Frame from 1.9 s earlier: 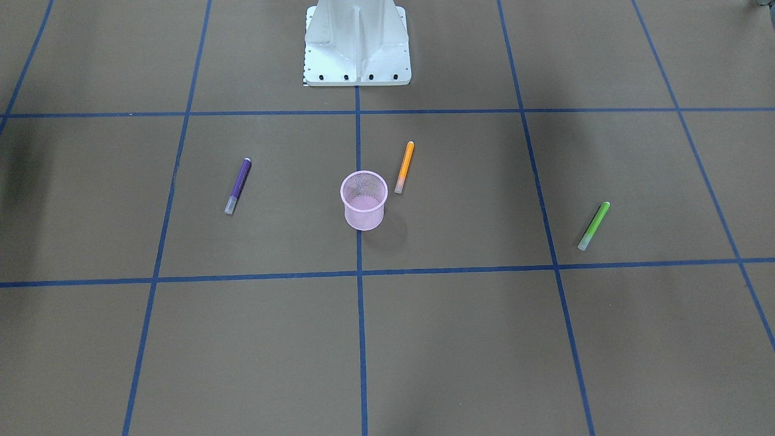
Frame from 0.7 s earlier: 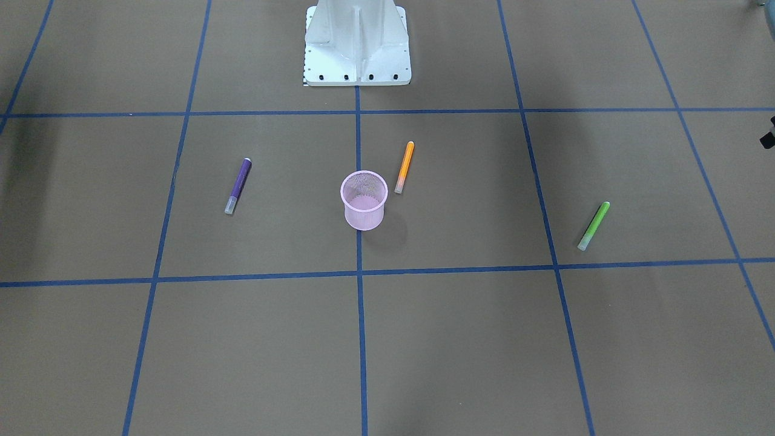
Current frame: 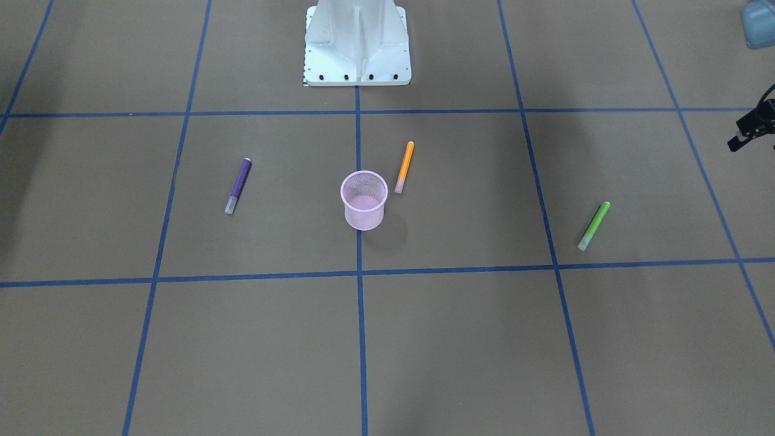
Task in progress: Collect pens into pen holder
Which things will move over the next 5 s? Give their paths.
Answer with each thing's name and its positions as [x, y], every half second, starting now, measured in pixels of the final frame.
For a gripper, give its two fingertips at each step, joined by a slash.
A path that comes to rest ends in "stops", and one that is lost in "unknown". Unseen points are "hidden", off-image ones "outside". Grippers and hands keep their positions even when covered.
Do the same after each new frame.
yellow pen: hidden hidden hidden hidden hidden hidden hidden hidden hidden [142, 232] [270, 213]
robot's left gripper: [773, 153]/[731, 149] [770, 155]/[727, 150] [770, 156]/[727, 150] [770, 156]/[727, 150] [770, 156]/[727, 150] [771, 156]/[727, 150] [771, 156]/[727, 150] [769, 153]/[725, 146] [766, 152]/[722, 143] [762, 152]/[719, 141] [760, 151]/[716, 139]
robot's right gripper: outside outside outside outside outside outside outside outside [5, 249]/outside [217, 237]/[208, 237] [315, 215]/[306, 215]

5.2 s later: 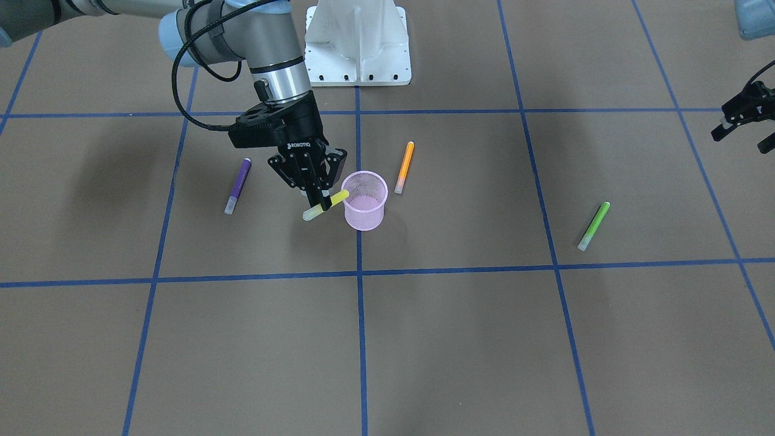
yellow pen: [326, 205] [341, 203] [357, 202] [364, 201] stops
robot's left gripper: [759, 151]/[716, 139] [758, 150]/[715, 138] [742, 157]/[698, 142] [688, 175]/[642, 162] [639, 194]/[597, 176] [618, 227]/[581, 205] [615, 237]/[584, 219] [613, 241]/[585, 225] [608, 243]/[580, 227] stops
robot's right gripper: [325, 211]/[316, 211] [339, 199]/[331, 199] [349, 198]/[337, 199] [336, 184]/[301, 186] [211, 195]/[175, 196] [113, 199]/[73, 203] [81, 206]/[39, 213] stops

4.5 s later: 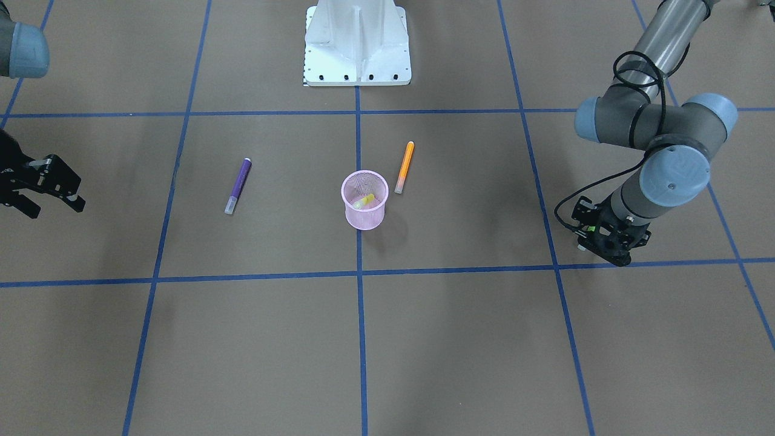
green pen: [593, 226] [593, 226] [593, 226] [563, 222] [507, 213] [450, 204] [390, 203] [349, 205] [345, 198] [346, 192] [351, 186]
robot's left gripper: [606, 242]/[580, 227] [604, 241]/[579, 227] [601, 240]/[579, 227] [590, 231]/[579, 224] [564, 226]/[558, 222] [493, 218]/[485, 214] [380, 203]/[373, 199] [348, 214]/[341, 210] [345, 209]/[338, 204] [346, 195]/[340, 191] [358, 188]/[352, 184]

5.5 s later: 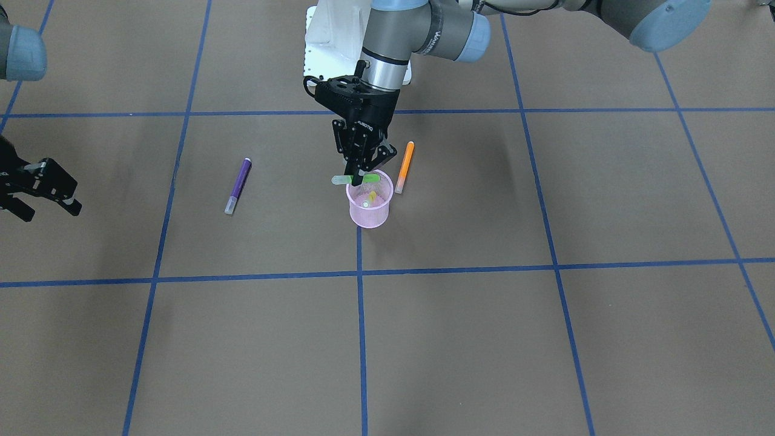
green pen: [357, 179] [361, 187] [364, 195] stops
robot's left gripper: [354, 185]/[349, 181] [368, 188]/[340, 169] [448, 187]/[406, 168] [525, 181]/[480, 165] [547, 170]/[504, 156] [546, 167]/[503, 152] stops
robot's right gripper: [78, 212]/[34, 218] [85, 212]/[40, 218] [168, 213]/[121, 213] [237, 199]/[196, 193] [249, 199]/[214, 191] [249, 204]/[220, 195] [252, 199]/[227, 192] [249, 197]/[227, 191] [245, 197]/[226, 192] [237, 195]/[230, 193] [239, 198]/[231, 196]

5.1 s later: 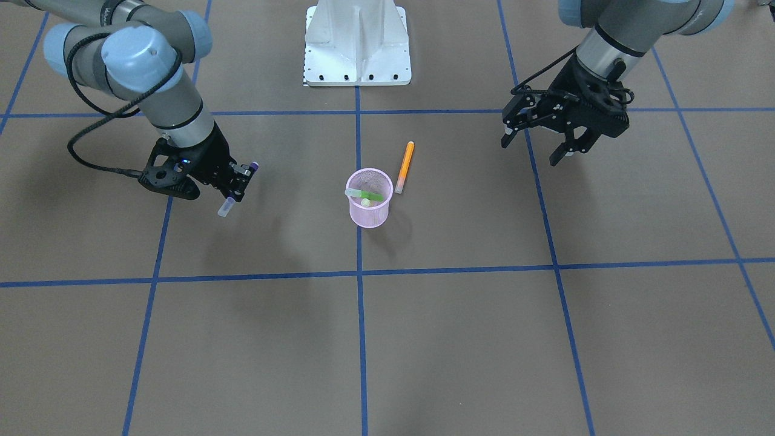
purple pen: [239, 189] [280, 185] [321, 180] [346, 180] [361, 181] [365, 183] stops
robot's left gripper: [549, 163]/[504, 146] [549, 166]/[504, 149] [551, 174]/[506, 159] [551, 177]/[507, 162] [551, 177]/[507, 162] [540, 184]/[496, 170] [483, 179]/[443, 160] [446, 171]/[411, 152] [425, 182]/[397, 167] [420, 179]/[394, 164] [419, 179]/[397, 166]
robot's right gripper: [240, 199]/[232, 197] [268, 197]/[260, 195] [319, 185]/[310, 185] [355, 189]/[346, 189] [366, 181]/[347, 182] [373, 165]/[325, 168] [292, 185]/[242, 187] [209, 210]/[157, 211] [176, 220]/[123, 222] stops

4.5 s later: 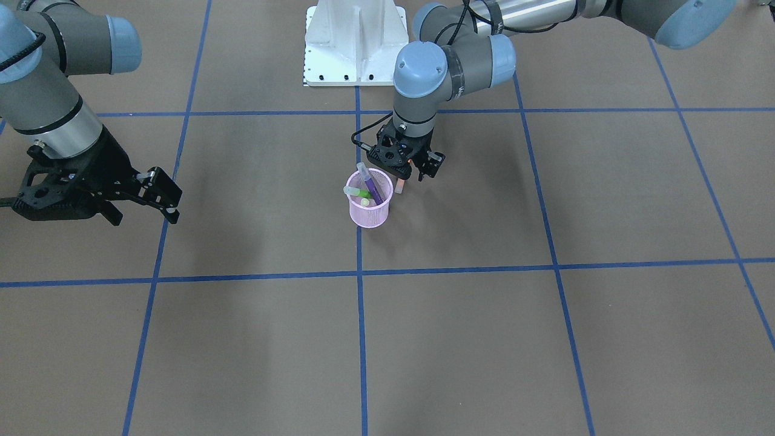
orange pen: [404, 167] [404, 167] [405, 167] [406, 168] [408, 169] [406, 169] [411, 171] [403, 176] [389, 182] [376, 189] [369, 200]
robot's left gripper: [420, 178]/[394, 164] [419, 179]/[397, 166] [419, 180]/[397, 168] [418, 181]/[398, 170] [416, 181]/[401, 172] [409, 174]/[403, 171] [414, 178]/[407, 174] [399, 183]/[390, 180] [375, 197]/[367, 194] [378, 197]/[369, 194] [383, 196]/[360, 188]

